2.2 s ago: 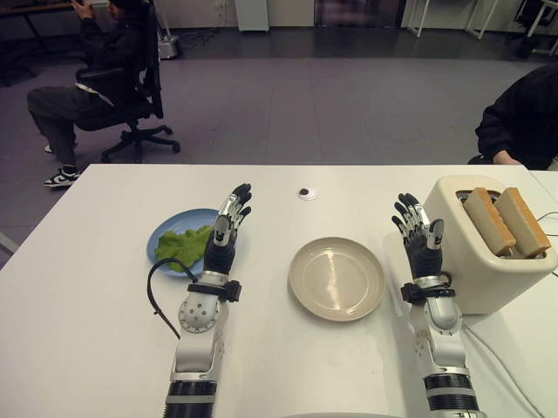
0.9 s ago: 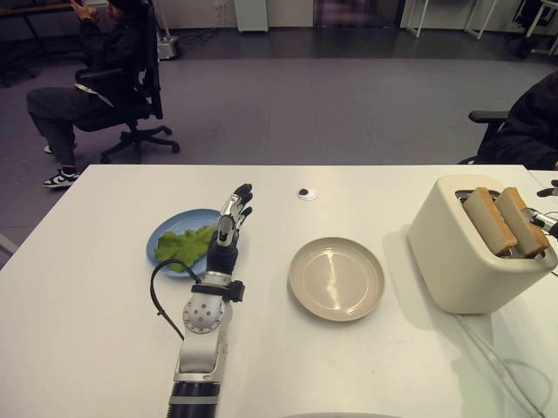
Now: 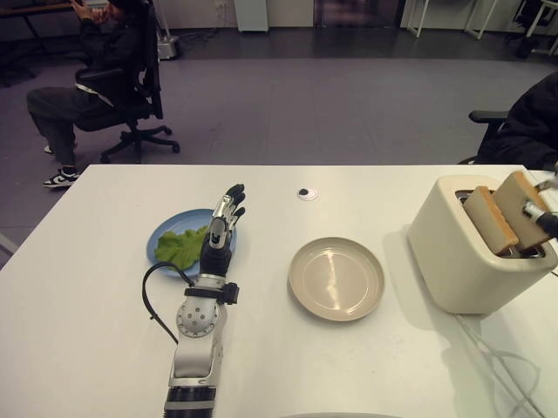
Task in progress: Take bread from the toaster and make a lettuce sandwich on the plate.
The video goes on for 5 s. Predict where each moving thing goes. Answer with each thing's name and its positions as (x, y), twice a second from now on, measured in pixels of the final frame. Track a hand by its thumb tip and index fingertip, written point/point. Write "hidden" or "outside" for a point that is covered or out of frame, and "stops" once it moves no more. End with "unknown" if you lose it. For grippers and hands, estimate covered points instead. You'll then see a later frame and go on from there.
slice of white bread: (521, 213) (464, 130) (352, 244) (330, 280) (333, 286) stops
green lettuce leaf: (187, 246) (187, 246) (187, 246) (187, 246) (187, 246) (187, 246) (187, 246) (189, 252) (191, 256) (195, 252) (231, 231)
blue plate: (192, 243) (192, 243) (192, 243) (192, 243) (192, 243) (192, 243) (192, 243) (194, 248) (196, 252) stops
left robot hand: (218, 221)/(242, 185) (221, 220)/(244, 184) (221, 219)/(245, 184) (220, 220)/(244, 184) (218, 221)/(243, 185) (207, 225)/(195, 192) (210, 240)/(189, 210) (214, 244)/(201, 219) (211, 244)/(205, 226) (212, 237)/(211, 220) (245, 217)/(247, 197)
right robot hand: (526, 206)/(535, 187) (487, 122)/(503, 72) (377, 235)/(366, 206) (353, 250)/(336, 235) (356, 234)/(342, 226) (369, 224)/(356, 189) (366, 232)/(352, 195) (362, 236)/(349, 200) (361, 237)/(349, 201) (361, 237)/(350, 201) (369, 230)/(359, 193)

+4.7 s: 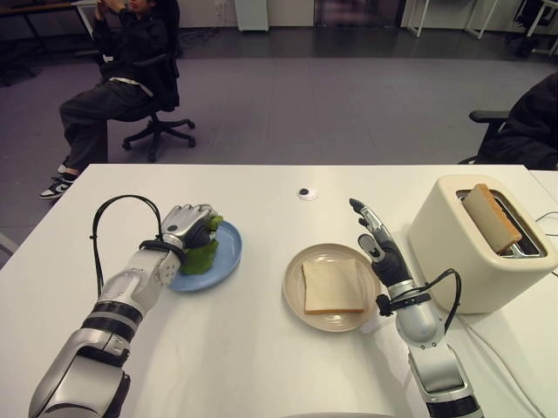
slice of white bread: (491, 222) (491, 222) (491, 222) (491, 222) (491, 222) (491, 222) (491, 220) (492, 215) (447, 183) (378, 206) (326, 270)
green lettuce leaf: (197, 248) (256, 230) (312, 255) (320, 277) stops
left robot hand: (214, 233)/(215, 215) (268, 216)/(272, 195) (323, 240)/(332, 219) (337, 253)/(346, 234) (337, 212)/(343, 184) (279, 198)/(294, 164) (192, 214)/(221, 178) (187, 215)/(217, 176) (191, 215)/(219, 175) (197, 214)/(224, 173) (202, 214)/(229, 172)
right robot hand: (362, 237)/(350, 200) (376, 223)/(367, 187) (393, 207)/(387, 173) (395, 203)/(391, 166) (405, 196)/(399, 148) (463, 179)/(463, 133) (527, 175)/(539, 140) (495, 214)/(508, 175) (459, 187)/(474, 156) (397, 201)/(407, 179) (334, 254)/(328, 237)

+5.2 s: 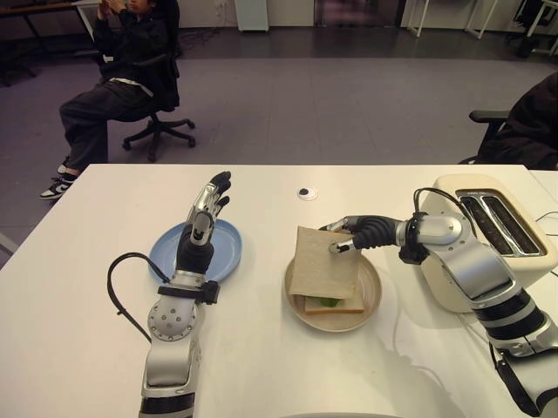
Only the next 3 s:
slice of white bread: (333, 286) (336, 297) (337, 293) (337, 292) (331, 283) (325, 248) (325, 229)
slice of white bread: (326, 264) (334, 279) (328, 274) (328, 273) (323, 266) (319, 233) (321, 213)
green lettuce leaf: (324, 275) (324, 286) (326, 281) (326, 280) (320, 272) (317, 239) (319, 220)
beige plate: (333, 287) (336, 296) (337, 291) (337, 290) (330, 281) (326, 246) (327, 227)
left robot hand: (203, 215)/(229, 172) (201, 217)/(228, 173) (205, 219)/(232, 175) (250, 280)/(272, 251) (310, 356)/(321, 346) (305, 302)/(310, 289) (274, 239)/(288, 212)
right robot hand: (331, 248)/(320, 229) (337, 263)/(327, 246) (337, 220)/(315, 209) (372, 265)/(337, 253) (375, 362)/(361, 357) (343, 300)/(335, 289) (393, 235)/(366, 210)
human hand: outside outside outside outside (549, 192)/(544, 206) (556, 172)/(553, 188) (556, 172)/(556, 189)

